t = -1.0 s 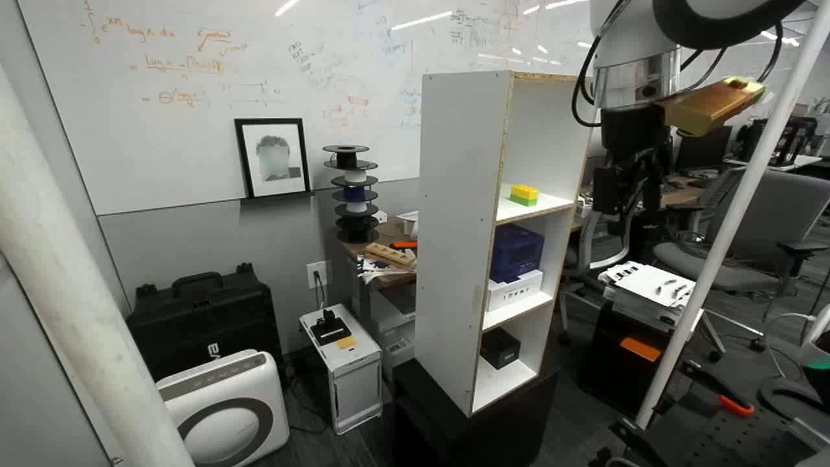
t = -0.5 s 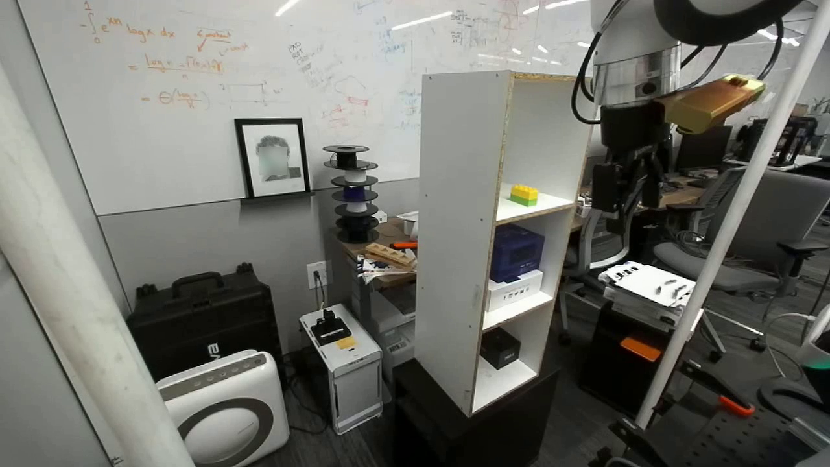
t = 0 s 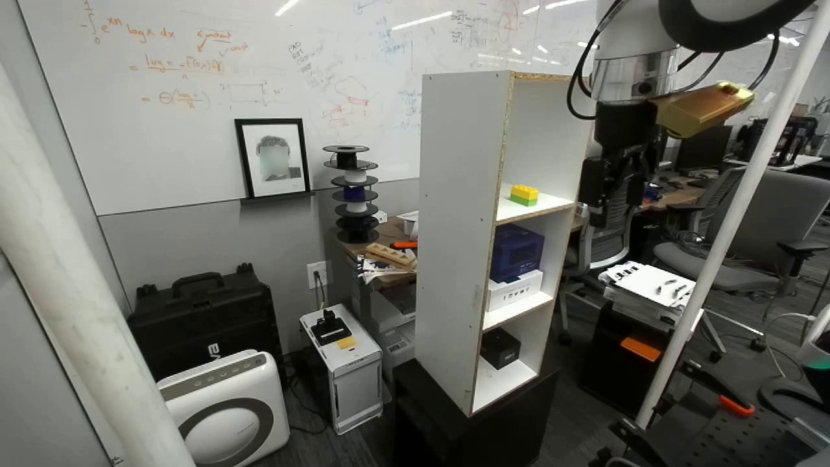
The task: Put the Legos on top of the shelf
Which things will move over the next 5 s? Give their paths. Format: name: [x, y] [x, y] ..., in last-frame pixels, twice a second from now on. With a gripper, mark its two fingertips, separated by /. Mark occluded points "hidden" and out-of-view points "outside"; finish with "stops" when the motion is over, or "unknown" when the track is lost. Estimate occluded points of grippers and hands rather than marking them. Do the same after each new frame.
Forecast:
yellow and green Lego stack: [524, 196] [524, 196] [524, 196] [525, 196] [527, 196] [529, 196] [551, 198] [574, 160] [602, 63] [610, 15] [591, 17]
gripper: [633, 204]/[599, 226] [603, 177]/[570, 182] [588, 178]/[559, 179] [546, 185]/[519, 186] [543, 192]/[517, 194] [531, 201]/[518, 202] [553, 205]/[542, 206] [578, 168]/[565, 169] [602, 75]/[587, 73] outside [559, 62]/[544, 58]

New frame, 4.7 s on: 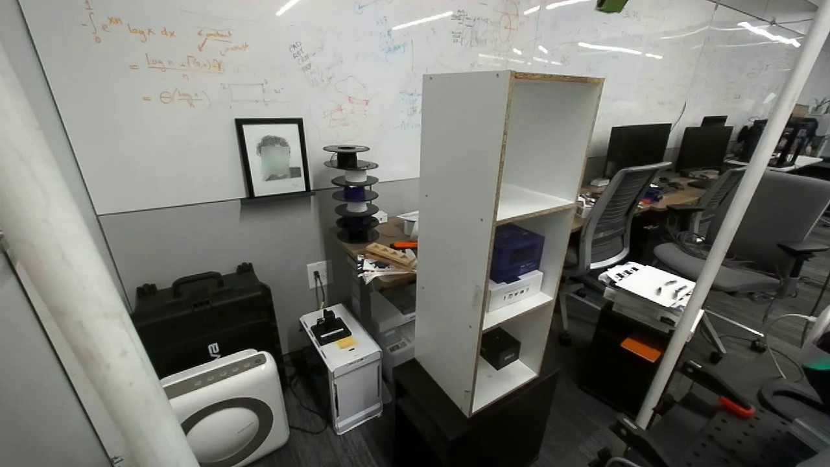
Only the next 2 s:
yellow and green Lego stack: [612, 1] [580, 25] [548, 48] [527, 64] [527, 64]
gripper: [614, 12]/[598, 8] [542, 74]/[528, 70] [547, 60]/[515, 53] [562, 49]/[520, 41] [619, 72]/[571, 69]

